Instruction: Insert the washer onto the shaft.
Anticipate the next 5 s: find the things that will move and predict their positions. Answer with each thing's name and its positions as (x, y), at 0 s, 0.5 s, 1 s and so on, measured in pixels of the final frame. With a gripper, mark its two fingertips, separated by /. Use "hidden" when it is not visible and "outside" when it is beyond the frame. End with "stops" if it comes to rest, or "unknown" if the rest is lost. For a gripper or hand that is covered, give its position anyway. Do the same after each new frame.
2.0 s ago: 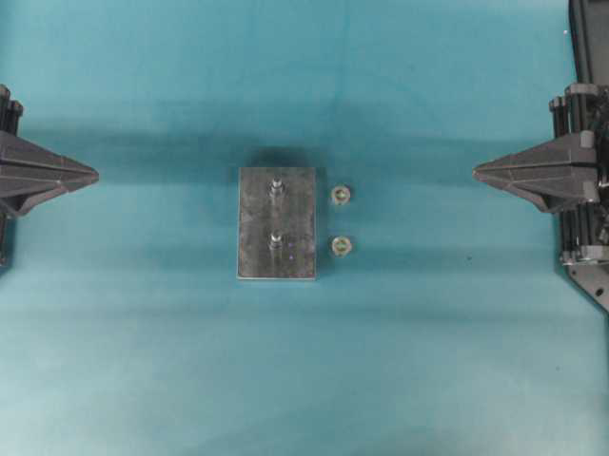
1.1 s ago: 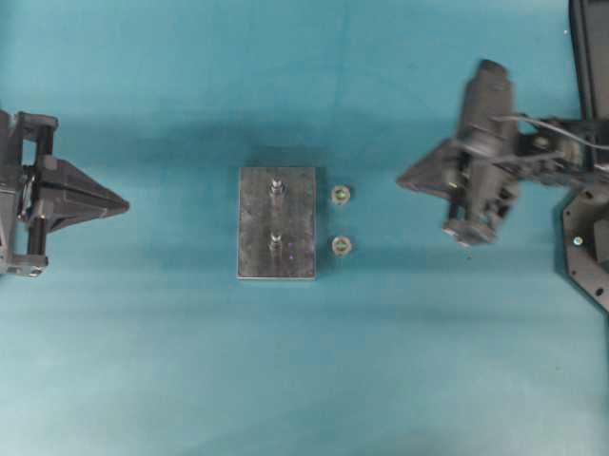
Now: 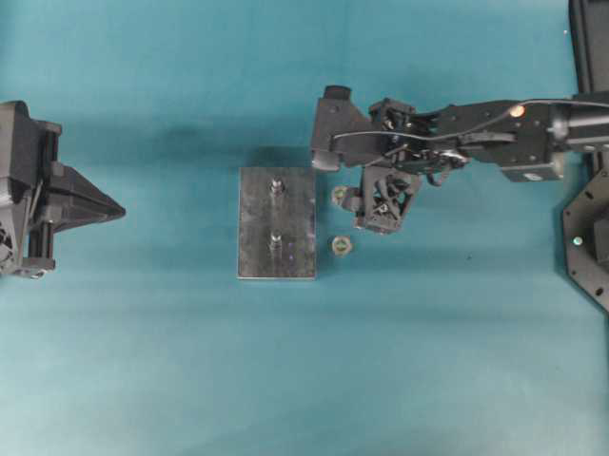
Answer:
metal washer: (341, 195) (341, 195) (341, 195) (329, 191) (317, 187) (287, 180) (277, 183) stops
left gripper: (126, 210)/(126, 214) (126, 210)/(126, 214) (126, 210)/(126, 214) (126, 210)/(126, 214) (126, 210)/(126, 214) (125, 210)/(125, 214) (113, 208)/(113, 212) (113, 209)/(113, 213) (115, 210)/(115, 214) stops
right gripper: (347, 172)/(344, 200) (347, 174)/(344, 205) (341, 185)/(337, 200) (329, 182)/(326, 198) (318, 178)/(314, 195) (288, 172)/(284, 189) (277, 175)/(274, 193) (277, 177)/(274, 195) (277, 177)/(274, 195) (281, 173)/(278, 203) (300, 179)/(297, 211)

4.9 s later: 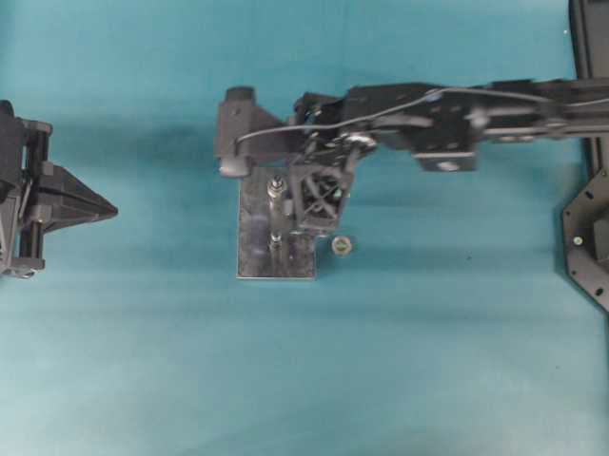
metal washer: (342, 245) (342, 245) (342, 245) (342, 245) (342, 245) (342, 245) (312, 236) (292, 231) (285, 234) (277, 236) (276, 238)
left gripper: (118, 209)/(118, 213) (120, 210)/(120, 214) (129, 211)/(129, 215) (133, 211)/(133, 215) (136, 212)/(136, 215) stops
right gripper: (290, 173)/(287, 206) (337, 200)/(332, 231) (345, 224)/(342, 258) (345, 231)/(342, 261) (344, 234)/(341, 258) (343, 237)/(340, 255) (314, 226)/(313, 245) (295, 221)/(294, 240) (287, 224)/(287, 243) (279, 227)/(281, 246) (277, 229)/(279, 248)

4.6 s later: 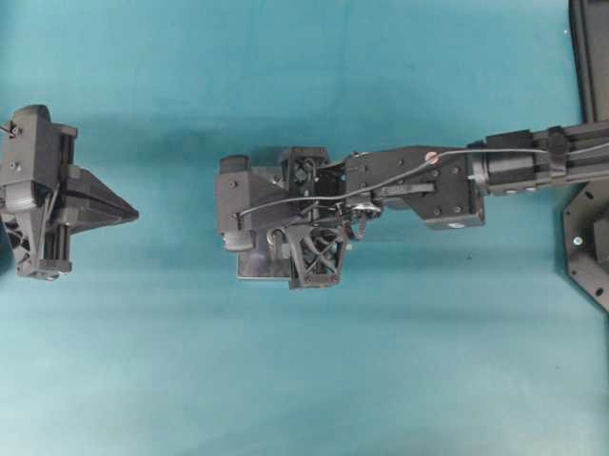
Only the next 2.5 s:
right gripper: (278, 227)/(280, 246) (277, 229)/(279, 248) (276, 231)/(278, 250) (275, 232)/(274, 251) (272, 230)/(269, 254) (271, 216)/(266, 244)

